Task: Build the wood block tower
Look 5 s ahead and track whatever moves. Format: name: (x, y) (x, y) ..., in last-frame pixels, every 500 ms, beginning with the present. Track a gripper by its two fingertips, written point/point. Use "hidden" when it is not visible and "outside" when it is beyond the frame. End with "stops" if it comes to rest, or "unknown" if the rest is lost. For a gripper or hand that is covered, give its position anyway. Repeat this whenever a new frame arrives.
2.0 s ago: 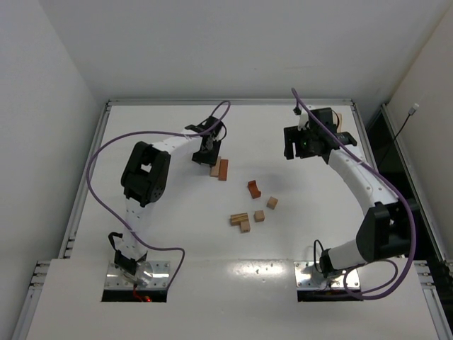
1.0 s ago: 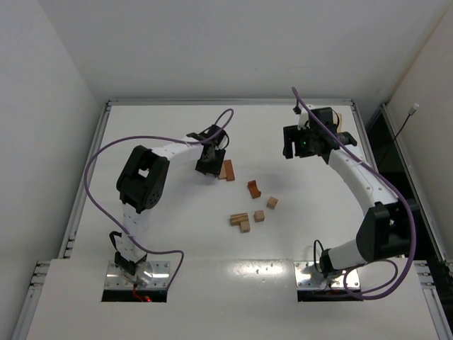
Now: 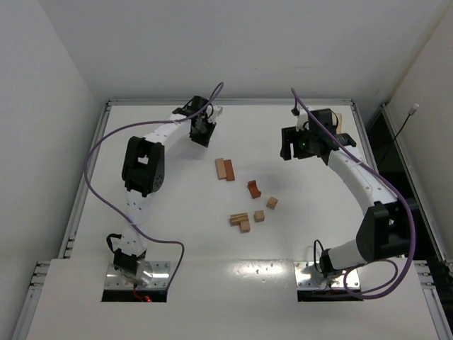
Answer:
robot's left gripper: (207, 145)/(208, 146) (210, 147)/(210, 147) (218, 156)/(219, 157) (220, 157)/(221, 159) (204, 150)/(204, 150) (215, 165)/(215, 165) (211, 165)/(211, 165) (212, 164)/(214, 164) (211, 164)/(215, 165) (210, 164)/(216, 166) (192, 164)/(196, 164)
robot's right gripper: (281, 154)/(296, 152) (279, 156)/(293, 153) (279, 156)/(293, 153) (278, 156)/(292, 154) (277, 157)/(291, 154) (277, 158)/(291, 155) (278, 158)/(292, 156) (278, 158)/(292, 156) (278, 158)/(292, 156) (278, 158)/(292, 156) (276, 162)/(289, 157)

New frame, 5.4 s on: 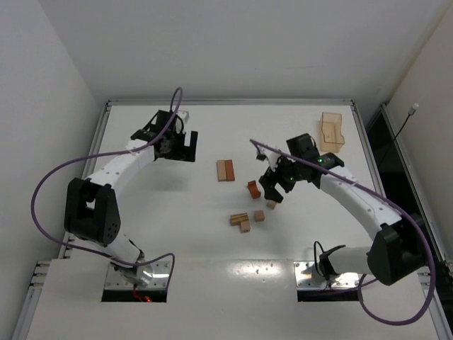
small wooden cube: (272, 203) hidden (272, 203) (272, 203) (272, 203) hidden (253, 161) (240, 159) (229, 157) hidden hidden
robot's left gripper: (173, 156)/(195, 159) (167, 156)/(189, 159) (166, 155)/(188, 158) (166, 154)/(188, 157) (163, 154)/(185, 156) (163, 154)/(184, 156) (162, 154)/(183, 156) (152, 150)/(174, 151) (145, 152)/(167, 151) stops
robot's right gripper: (265, 196)/(274, 179) (273, 212)/(281, 195) (270, 209)/(278, 193) (268, 205)/(274, 193) (270, 205)/(274, 196) (272, 204)/(274, 201) (254, 162)/(254, 158) (242, 167)/(242, 163) (230, 160)/(233, 157) (229, 163)/(233, 162) (226, 157)/(231, 157)

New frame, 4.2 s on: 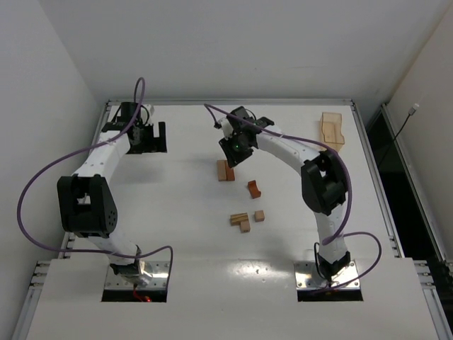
robot's right gripper: (231, 165)/(234, 163) (227, 158)/(231, 157) (227, 160)/(231, 160) (224, 159)/(228, 159) (223, 160)/(227, 159) (222, 164)/(227, 163) (222, 164)/(226, 163) (221, 164)/(228, 163) (219, 164)/(232, 161) (230, 188)/(239, 179) (257, 218)/(257, 208)

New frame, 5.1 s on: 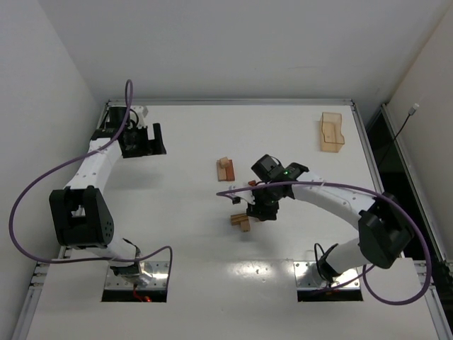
small wooden cube: (259, 215) hidden hidden hidden (226, 172) (226, 170) stops
robot's left gripper: (145, 154)/(166, 152) (145, 154)/(166, 152) (145, 156)/(166, 154) (143, 156)/(165, 154) (138, 158)/(160, 155) (135, 159)/(158, 156) (135, 159)/(157, 155) (135, 159)/(157, 155) (135, 160)/(157, 156) (136, 160)/(158, 156) (142, 162)/(163, 162)
robot's right gripper: (260, 220)/(259, 209) (259, 221)/(257, 212) (258, 222)/(257, 218) (233, 180)/(236, 175) (220, 174)/(225, 173) (224, 170)/(229, 171) (223, 168)/(228, 168) (223, 170)/(228, 169) (224, 169)/(228, 169) (218, 170)/(231, 169) (226, 169)/(241, 163)

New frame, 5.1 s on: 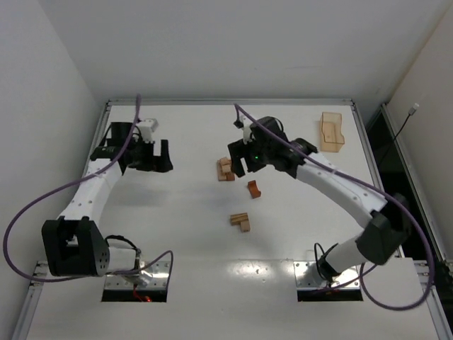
striped wooden block: (239, 219) (239, 219) (239, 219) hidden hidden hidden hidden (218, 157) (222, 160) stops
robot's left gripper: (153, 164)/(174, 167) (226, 206)/(230, 223) (235, 202)/(239, 221) (235, 205)/(238, 224) (235, 210)/(238, 226) (236, 211)/(238, 216) (241, 166)/(246, 168) (217, 161)/(222, 161) (223, 164)/(228, 164) (226, 164)/(230, 164) (223, 162)/(228, 162)
robot's right gripper: (233, 169)/(248, 161) (293, 154)/(312, 148) (321, 159)/(342, 156) (321, 162)/(341, 159) (320, 164)/(341, 161) (319, 165)/(339, 162) (312, 160)/(332, 158) (311, 157)/(330, 156) (308, 158)/(326, 157) stops

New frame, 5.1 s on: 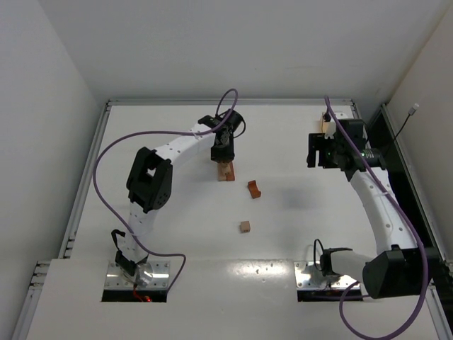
red-brown arch block: (254, 189) (254, 189) (254, 189) (254, 189) (254, 189) (254, 189) hidden hidden hidden (253, 189) (247, 177)
robot's left gripper: (223, 162)/(228, 162) (223, 164)/(228, 164) (223, 165)/(229, 165) (219, 165)/(235, 165) (202, 131)/(225, 133) (168, 138)/(191, 138) (164, 142)/(187, 142) (164, 144)/(186, 144) (163, 144)/(186, 144) (163, 149)/(186, 149) (165, 157)/(185, 165)
robot's right gripper: (308, 159)/(326, 159) (307, 159)/(325, 158) (307, 159)/(325, 158) (305, 160)/(323, 159) (283, 182)/(287, 172) (268, 200)/(266, 192) (260, 203)/(257, 196) (255, 197)/(253, 190) (256, 198)/(254, 192) (253, 194)/(253, 194) (243, 172)/(243, 172)

